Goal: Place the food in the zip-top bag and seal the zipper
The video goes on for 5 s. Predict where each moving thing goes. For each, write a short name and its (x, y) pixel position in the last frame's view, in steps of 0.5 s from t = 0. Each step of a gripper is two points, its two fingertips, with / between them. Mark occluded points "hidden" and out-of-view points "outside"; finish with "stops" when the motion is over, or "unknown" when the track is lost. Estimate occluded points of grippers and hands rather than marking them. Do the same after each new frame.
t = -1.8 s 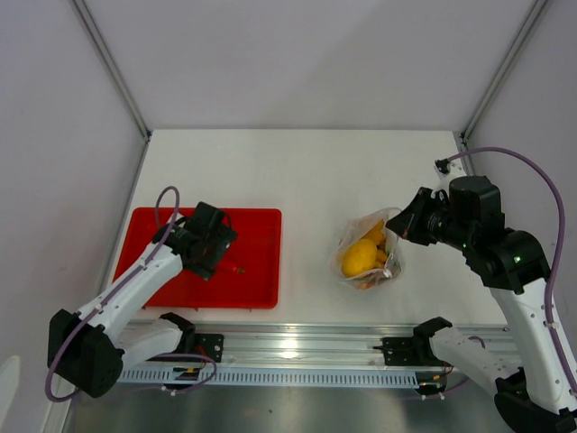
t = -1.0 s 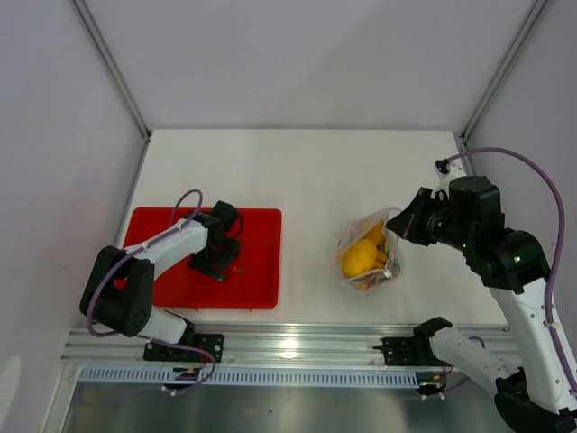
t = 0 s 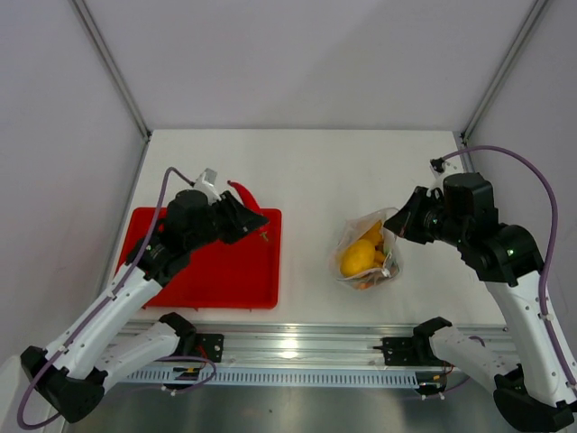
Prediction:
red chili pepper: (252, 207) (289, 240) (324, 264) (343, 271) (359, 267) (367, 265) (373, 264) (366, 272) (374, 264) (364, 255) (364, 257)
robot's left gripper: (261, 224)/(267, 220) (291, 261)/(291, 266) (315, 290)/(314, 293) (334, 295)/(336, 298) (353, 287)/(357, 286) (367, 281)/(372, 278) (368, 280)/(374, 276) (358, 292)/(364, 289) (363, 283)/(376, 278) (348, 270)/(366, 265) (325, 258)/(342, 264)

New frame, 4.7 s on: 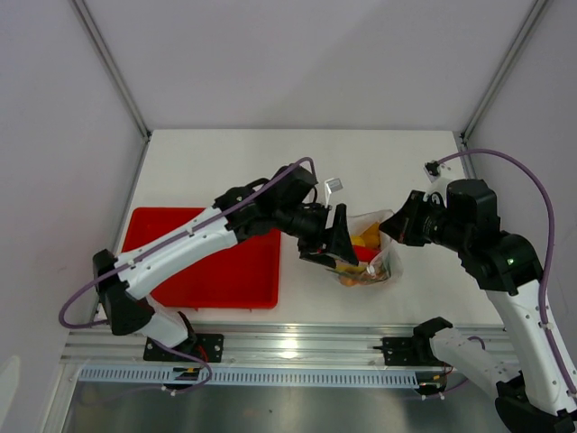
clear zip-top bag: (366, 249) (363, 251) (364, 252) (364, 252) (370, 252) (371, 256) (365, 247) (364, 241) (363, 254) (355, 244) (342, 251)
red chili pepper: (357, 253) (371, 262) (370, 262) (369, 263) (381, 264) (377, 270) (375, 261) (373, 255) (364, 266) (355, 258) (348, 264)
robot's left gripper: (337, 266)/(357, 264) (317, 242)/(325, 247) (317, 238)/(331, 244) (330, 249)/(341, 254) (343, 265)/(343, 265) (358, 265)/(358, 265) (347, 254)/(347, 254) (330, 257)/(330, 257) (339, 253)/(339, 253) (342, 246)/(342, 246) (328, 256)/(328, 256)
robot's right gripper: (381, 225)/(381, 225) (381, 224)/(381, 224) (380, 225)/(380, 225) (380, 225)/(380, 225) (387, 226)/(387, 226) (399, 223)/(399, 223) (389, 214)/(389, 214) (379, 232)/(379, 232) (386, 217)/(386, 217) (381, 212)/(381, 212) (368, 230)/(370, 230)

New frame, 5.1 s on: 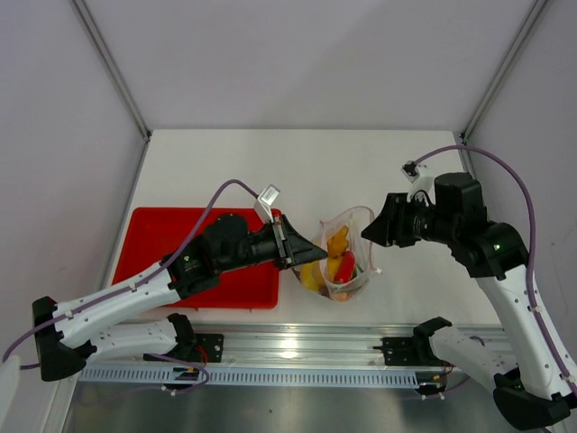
clear zip-top bag: (338, 256) (333, 250) (327, 249) (322, 252) (321, 257) (319, 259) (318, 259) (319, 257) (340, 258) (343, 269) (341, 282)
red chili pepper: (345, 268) (344, 260) (339, 257) (334, 259) (333, 266) (331, 268) (330, 269) (326, 267) (336, 254) (334, 248) (336, 264)
robot's left gripper: (327, 254)/(327, 254) (325, 247)/(325, 247) (320, 246)/(320, 246) (318, 253)/(318, 253) (319, 261)/(319, 261) (320, 262)/(320, 262) (318, 263)/(318, 263) (303, 256)/(305, 258) (289, 209)/(297, 250) (349, 236)/(338, 285) (383, 243)/(362, 284)
robot's right gripper: (363, 233)/(374, 231) (367, 259)/(376, 253) (365, 260)/(377, 253) (354, 254)/(366, 243) (350, 262)/(355, 252) (348, 258)/(353, 249) (347, 257)/(347, 256) (353, 260)/(353, 259) (365, 251)/(366, 250) (362, 256)/(362, 255) (362, 265)/(363, 264)

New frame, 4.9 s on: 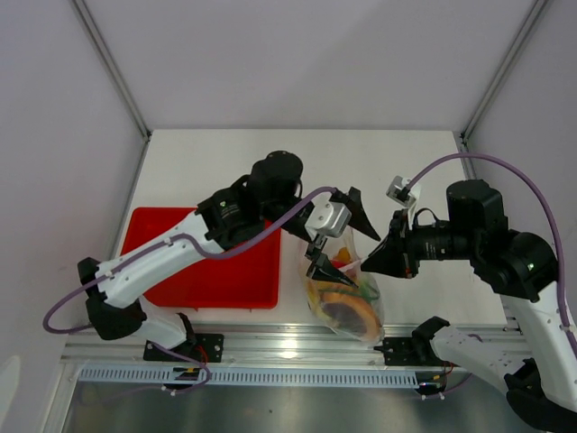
clear zip-top bag: (341, 281) (344, 284) (332, 288) (329, 287) (320, 292) (315, 293) (313, 295) (312, 297) (312, 299) (318, 297) (320, 297)
red chili pepper: (336, 263) (333, 265) (316, 274) (310, 275) (299, 277) (290, 279) (288, 279) (288, 280) (288, 280) (296, 277) (297, 277)
robot's left gripper: (380, 242)/(359, 285) (376, 264)/(358, 290) (351, 269)/(346, 283) (349, 268)/(346, 289) (345, 278)/(345, 278) (336, 276)/(336, 276) (337, 277)/(337, 277) (337, 281)/(337, 281) (337, 280)/(337, 282) (296, 243)/(300, 257) (289, 261)/(290, 264)
robot's right gripper: (362, 265)/(362, 263) (364, 266)/(365, 265) (364, 265)/(364, 264) (359, 262)/(360, 260) (353, 262)/(355, 261) (350, 261)/(356, 255) (343, 262)/(348, 253) (341, 268)/(341, 264) (340, 268)/(340, 268) (342, 272)/(342, 271) (342, 273)/(343, 273)

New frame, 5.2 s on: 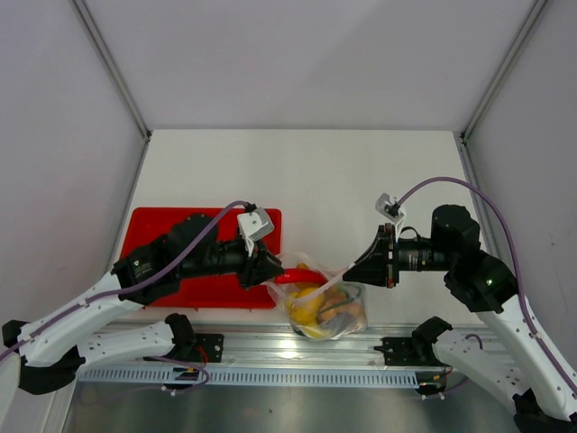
red chili pepper: (298, 277) (302, 281) (301, 279) (300, 275) (303, 268) (320, 282) (337, 288) (343, 292) (343, 291) (343, 289) (335, 287)
robot's left gripper: (282, 264)/(285, 269) (285, 277)/(289, 287) (281, 279)/(288, 293) (282, 275)/(286, 285) (289, 271)/(292, 281) (310, 280)/(312, 290) (313, 266)/(322, 298) (278, 215)/(296, 255) (340, 243)/(347, 283) (333, 265)/(336, 282) (326, 276)/(326, 276)

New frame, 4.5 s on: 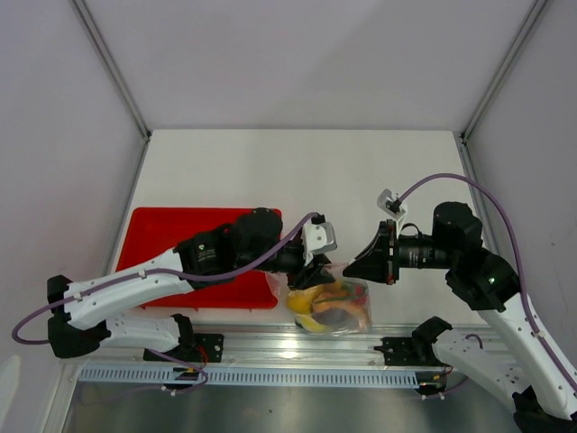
clear zip-top bag: (324, 299) (312, 299) (311, 298) (312, 295) (312, 294) (310, 295) (308, 296) stops
red chili pepper: (343, 289) (335, 287) (334, 287) (334, 289) (334, 290) stops
robot's left gripper: (333, 269)/(335, 279) (326, 276)/(326, 276) (326, 280)/(326, 280) (333, 254)/(338, 274) (352, 260)/(354, 269) (353, 264)/(353, 264) (350, 265)/(350, 265) (349, 271)/(349, 271) (347, 270)/(347, 270) (343, 262)/(345, 271) (340, 265)/(340, 265)
robot's right gripper: (344, 269)/(344, 269) (347, 276)/(349, 270) (341, 269)/(341, 269) (343, 270)/(343, 270) (343, 268)/(343, 268) (345, 265)/(345, 265) (345, 263)/(345, 263) (340, 277)/(340, 272) (332, 280)/(332, 279) (330, 275)/(330, 275) (329, 271)/(329, 271)

